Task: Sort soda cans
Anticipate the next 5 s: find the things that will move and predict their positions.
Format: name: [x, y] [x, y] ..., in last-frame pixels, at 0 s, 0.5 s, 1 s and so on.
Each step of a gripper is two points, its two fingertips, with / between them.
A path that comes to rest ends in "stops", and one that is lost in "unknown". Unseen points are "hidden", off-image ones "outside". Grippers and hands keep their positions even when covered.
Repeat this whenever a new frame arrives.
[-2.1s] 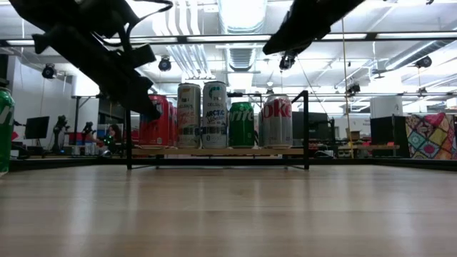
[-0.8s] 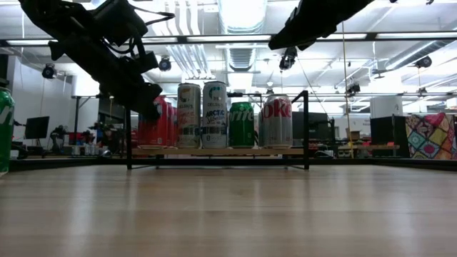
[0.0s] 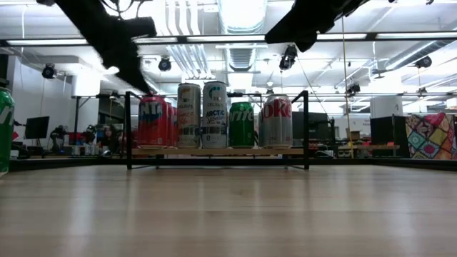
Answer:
green Sprite can: [2, 131] [2, 131] [2, 131] [2, 131] [2, 131] [2, 131] [2, 131] [3, 131] [6, 131] [9, 130] [29, 129]
robot's left gripper: [154, 95]/[154, 95] [145, 105]/[145, 105] [147, 108]/[147, 108] [152, 102]/[152, 102] [120, 63]/[120, 63] [60, 76]/[60, 76] outside outside outside outside [54, 114]/[34, 107]
robot's right gripper: [265, 42]/[265, 42] [266, 42]/[266, 42] [266, 42]/[266, 43] [266, 42]/[266, 42] [262, 33]/[262, 33] outside [245, 11]/[245, 11] [248, 16]/[248, 16] [250, 19]/[250, 19] stops

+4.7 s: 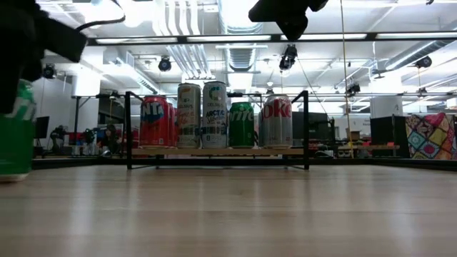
green Sprite can: [10, 130] [41, 129] [73, 128] [98, 128] [97, 129] [103, 130] [106, 131] [106, 131] [106, 131] [108, 131] [113, 131]
robot's left gripper: [13, 120]/[3, 115] [83, 114]/[54, 110] [119, 110]/[80, 115] [125, 110]/[85, 116] [127, 110]/[86, 116] [136, 99]/[91, 107] [117, 60]/[94, 40] [73, 94]/[49, 73] [77, 120]/[74, 119] [82, 118]/[82, 118] [91, 111]/[91, 111]
robot's right gripper: [250, 19]/[250, 19] [250, 19]/[250, 19] [246, 33]/[246, 33] [243, 43]/[243, 43] [242, 43]/[242, 43] [242, 43]/[242, 43] [218, 28]/[218, 28] [184, 41]/[184, 41] [146, 53]/[149, 56] [162, 79]/[174, 90] [131, 96]/[154, 107]

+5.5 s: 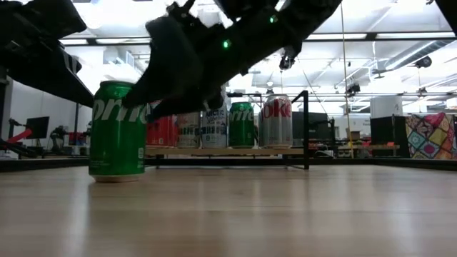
green Sprite can: [118, 131] [119, 131] [119, 131] [128, 110] [142, 83] [185, 52] [231, 76] [245, 103] [245, 111] [244, 113] [242, 114]
robot's left gripper: [98, 105]/[98, 105] [106, 96]/[106, 96] [105, 100]/[105, 100] [112, 94]/[112, 94] [121, 54]/[121, 54] outside outside [161, 19]/[161, 19] [178, 46]/[178, 46] [190, 64]/[190, 64] [192, 63]/[192, 63]
robot's right gripper: [127, 108]/[152, 117] [110, 116]/[137, 121] [109, 114]/[135, 118] [111, 112]/[133, 117] [128, 67]/[147, 79] [178, 34]/[189, 48] [226, 59]/[235, 69] [239, 91]/[250, 96] [239, 104]/[251, 106] [239, 101]/[253, 103] [238, 98]/[252, 102]

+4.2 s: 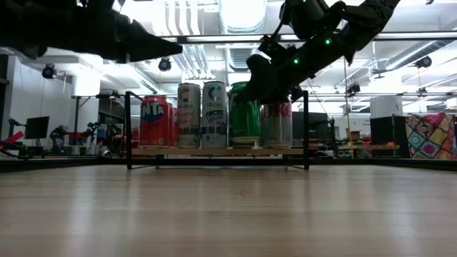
robot's left gripper: [182, 49]/[182, 49] [192, 63]/[192, 63] [192, 64]/[192, 64] [192, 67]/[192, 67] [205, 88]/[205, 88] [233, 116]/[233, 116] [244, 132]/[244, 132] [246, 129]/[246, 129] [245, 130]/[245, 130] [244, 130]/[244, 130] [247, 125]/[247, 125]

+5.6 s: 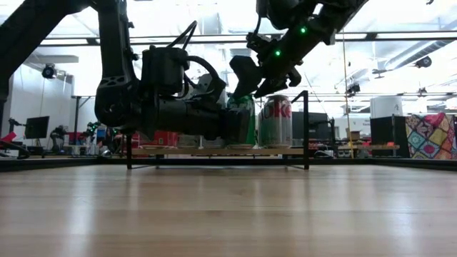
robot's left gripper: [246, 126]/[246, 126] [241, 130]/[241, 130] [219, 104]/[219, 104] [184, 33]/[184, 33] [166, 14]/[166, 14] [167, 16]/[167, 16] [167, 16]/[167, 16] [167, 16]/[167, 16] [165, 10]/[165, 10] outside [180, 30]/[180, 30]
robot's right gripper: [236, 100]/[254, 99] [238, 89]/[255, 86] [230, 61]/[242, 65] [240, 71]/[240, 71] [238, 88]/[238, 88] [241, 97]/[241, 97] [242, 98]/[242, 98] [243, 96]/[243, 96] [244, 69]/[244, 69] [244, 66]/[244, 66] [250, 65]/[250, 65]

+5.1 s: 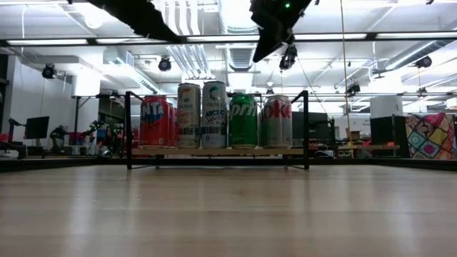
robot's left gripper: [181, 41]/[181, 41] [188, 68]/[188, 68] [196, 88]/[196, 88] [193, 92]/[193, 92] [190, 91]/[190, 91] [173, 13]/[173, 13] outside [105, 12]/[105, 12] [109, 37]/[109, 37] [111, 44]/[111, 44] [111, 46]/[111, 46]
robot's right gripper: [254, 63]/[254, 63] [269, 49]/[269, 49] [278, 57]/[278, 57] [279, 58]/[279, 58] [279, 58]/[279, 58] [273, 26]/[273, 26] [293, 23]/[293, 23] [307, 35]/[307, 35] [327, 26]/[327, 26] [353, 34]/[353, 34] [360, 45]/[360, 45]

